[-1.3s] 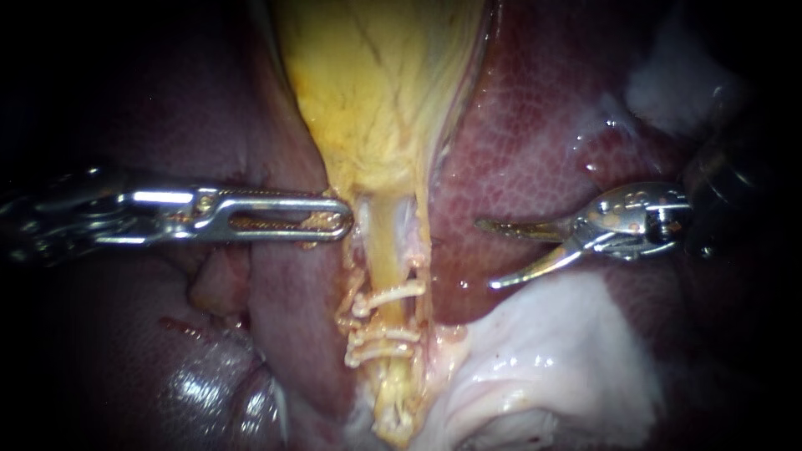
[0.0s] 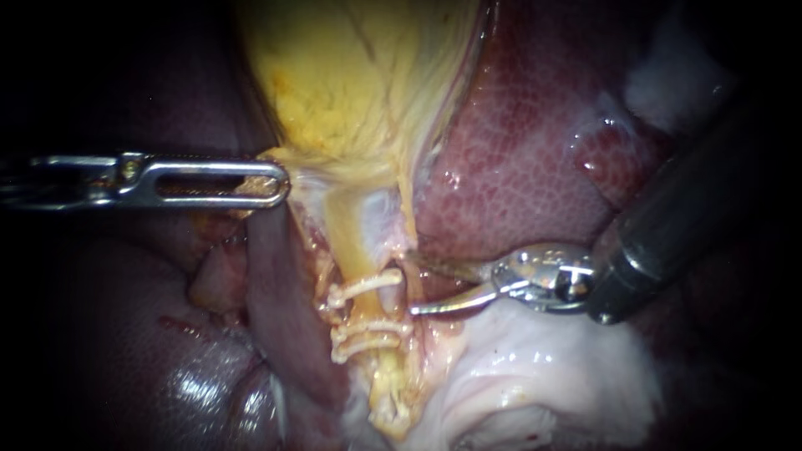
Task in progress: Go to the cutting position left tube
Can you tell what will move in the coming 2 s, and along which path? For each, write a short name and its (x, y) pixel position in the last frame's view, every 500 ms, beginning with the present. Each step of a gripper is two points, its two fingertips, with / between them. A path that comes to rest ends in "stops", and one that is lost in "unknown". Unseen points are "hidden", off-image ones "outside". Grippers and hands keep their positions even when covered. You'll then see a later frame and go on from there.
right gripper: (412, 257)/(411, 311) (398, 287)/(403, 341) (385, 291)/(383, 339) (371, 294)/(361, 339) (356, 301)/(340, 348)

